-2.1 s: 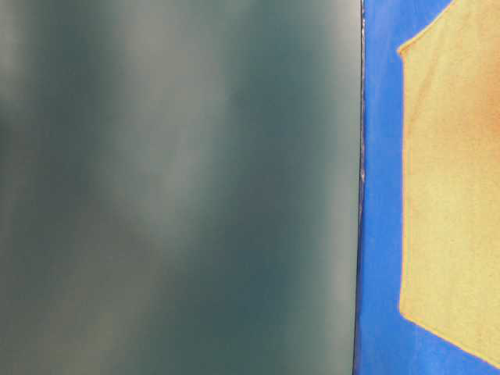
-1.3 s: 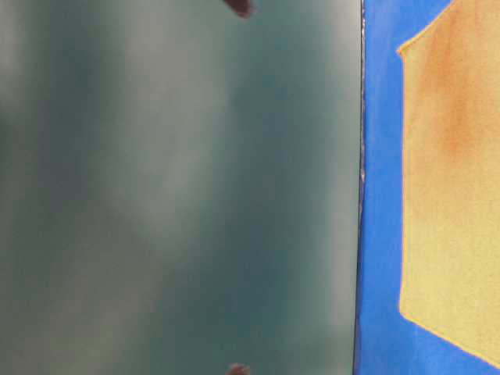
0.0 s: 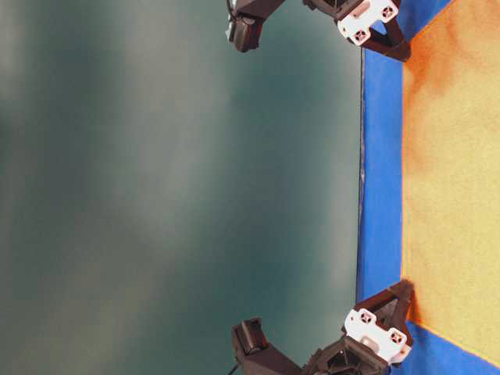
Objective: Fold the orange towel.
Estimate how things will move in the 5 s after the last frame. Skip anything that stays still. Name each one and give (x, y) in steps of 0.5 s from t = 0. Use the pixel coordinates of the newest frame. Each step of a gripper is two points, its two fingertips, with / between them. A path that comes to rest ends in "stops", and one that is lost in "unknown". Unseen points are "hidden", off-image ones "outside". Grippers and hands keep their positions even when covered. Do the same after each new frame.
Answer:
orange towel: (457, 180) (457, 180) (436, 178) (440, 178) (462, 178) (481, 178) (481, 178) (481, 178) (481, 178) (471, 179) (455, 180)
left gripper: (406, 282)/(412, 288) (407, 290)/(410, 293) (350, 287)/(354, 291) (370, 303)/(374, 308) (436, 336)/(441, 341) (495, 354)/(498, 359) (479, 341)/(494, 356) (443, 332)/(479, 353) (441, 324)/(475, 334) (436, 325)/(466, 333) (408, 332)/(428, 339)
right gripper: (405, 60)/(410, 55) (405, 58)/(409, 54) (358, 55)/(363, 52) (368, 38)/(374, 33) outside outside outside outside (452, 0)/(464, 0) (431, 0)/(443, 0) (398, 0)/(407, 0)

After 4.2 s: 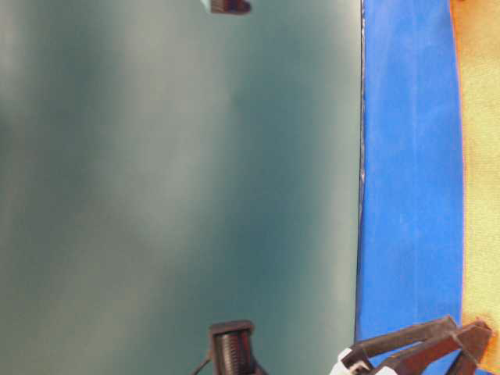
orange towel: (481, 178) (465, 179) (448, 180) (431, 181) (406, 162) (380, 143) (385, 113) (391, 58) (414, 28) (441, 87) (445, 122)
left gripper: (452, 321)/(489, 329) (424, 328)/(451, 335) (397, 335)/(412, 341) (369, 341)/(374, 348) (331, 290)/(338, 297) (294, 239)/(302, 246) (287, 139)/(298, 148) (287, 35)/(301, 41) (370, 1)/(384, 6) (471, 94)/(476, 103) (498, 160)/(498, 170)
right gripper: (452, 0)/(464, 0) (418, 0)/(428, 0) (384, 0)/(393, 0) (350, 0)/(357, 0) (322, 24)/(329, 23) (293, 49)/(300, 45) (273, 85)/(279, 81) (261, 87)/(268, 83) (294, 77)/(300, 72) (323, 136)/(330, 132) (329, 167)/(336, 163)

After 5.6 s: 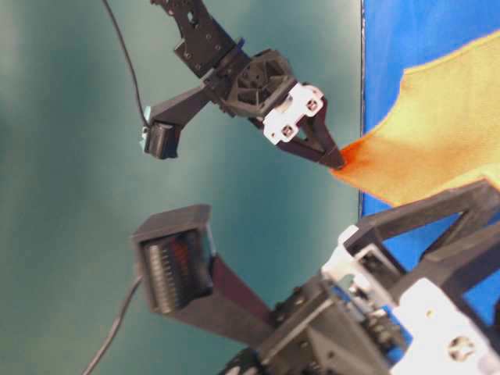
orange towel: (441, 134) (437, 139) (443, 141) (449, 143) (450, 144) (450, 144) (451, 144) (444, 142) (442, 139) (455, 134) (467, 129)
left gripper: (494, 187)/(498, 215) (350, 257)/(386, 291) (309, 289)/(334, 319) (267, 321)/(282, 347) (315, 228)/(321, 233) (395, 198)/(404, 202) (409, 205)/(414, 210) (393, 205)/(399, 210) (389, 208)/(395, 212) (427, 221)/(434, 227) (464, 234)/(472, 241)
right gripper: (337, 169)/(345, 165) (302, 126)/(309, 120) (294, 77)/(305, 70) (287, 28)/(302, 20) (339, 63)/(346, 59) (409, 87)/(416, 81) (407, 98)/(412, 94) (392, 96)/(398, 91) (386, 89)/(392, 84) (415, 67)/(422, 62) (444, 45)/(452, 40)

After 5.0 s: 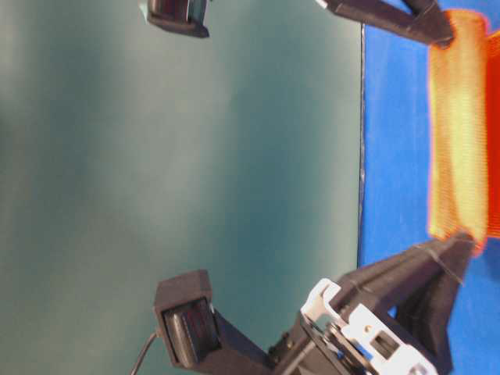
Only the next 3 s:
orange towel: (467, 129) (481, 134) stops
left gripper: (464, 234)/(472, 241) (495, 238)/(498, 247) (490, 242)/(498, 261) (413, 268)/(451, 292) (256, 355)/(268, 365) outside outside
right gripper: (444, 45)/(452, 40) (494, 31)/(498, 25) (495, 22)/(498, 12) (477, 30)/(498, 12) outside outside outside

